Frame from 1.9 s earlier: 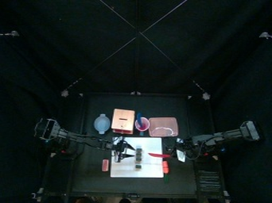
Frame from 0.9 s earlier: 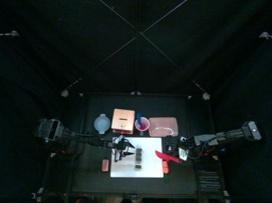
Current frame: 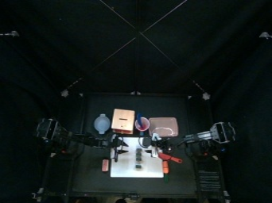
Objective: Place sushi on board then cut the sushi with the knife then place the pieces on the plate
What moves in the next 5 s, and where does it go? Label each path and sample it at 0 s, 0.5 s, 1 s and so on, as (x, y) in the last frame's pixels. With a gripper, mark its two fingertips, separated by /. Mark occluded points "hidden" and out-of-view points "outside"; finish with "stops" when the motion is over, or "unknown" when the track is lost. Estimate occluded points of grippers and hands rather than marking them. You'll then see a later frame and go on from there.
dark green sushi piece: (139, 151) (139, 151) (139, 151) (139, 151) (143, 146) (152, 134) (155, 129) hidden (156, 128) stops
robot's right gripper: (144, 152)/(144, 143) (141, 153)/(141, 144) (140, 153)/(140, 144) (139, 153)/(139, 145) (143, 148)/(143, 143) (154, 135)/(155, 130) (154, 130)/(157, 124) (150, 137)/(152, 130) (141, 155)/(141, 147) (138, 159)/(138, 150) (138, 159)/(139, 151)

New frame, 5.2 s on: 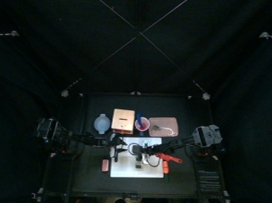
dark green sushi piece: (139, 155) (148, 142) (157, 129) hidden hidden hidden (163, 126) stops
dark green sushi piece: (139, 160) (139, 160) (139, 160) (139, 160) (139, 160) (139, 160) (139, 160) (139, 160) (141, 155) (148, 149) (157, 140)
robot's right gripper: (139, 159)/(139, 152) (146, 149)/(146, 144) (158, 132)/(160, 128) (161, 128)/(163, 125) (161, 128)/(165, 122) (148, 150)/(149, 142) (142, 162)/(142, 154) (139, 164)/(139, 156) (140, 160)/(140, 155) (155, 142)/(157, 137) (164, 134)/(166, 130)

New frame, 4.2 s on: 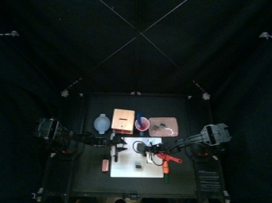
dark green sushi piece: (142, 153) (152, 145) (161, 137) (168, 131) (168, 131) (168, 131) (168, 131) (168, 131) hidden hidden (168, 131)
dark green sushi piece: (139, 167) (139, 167) (139, 167) (139, 167) (139, 167) (139, 167) (142, 162) (147, 154) (157, 139) (167, 126) (171, 124)
robot's right gripper: (145, 153)/(145, 148) (161, 137)/(163, 133) (163, 133)/(167, 128) (160, 136)/(164, 130) (145, 163)/(145, 155) (140, 170)/(139, 161) (139, 172)/(138, 163) (142, 162)/(142, 157) (158, 137)/(160, 133) (169, 126)/(172, 122) (168, 127)/(172, 122)

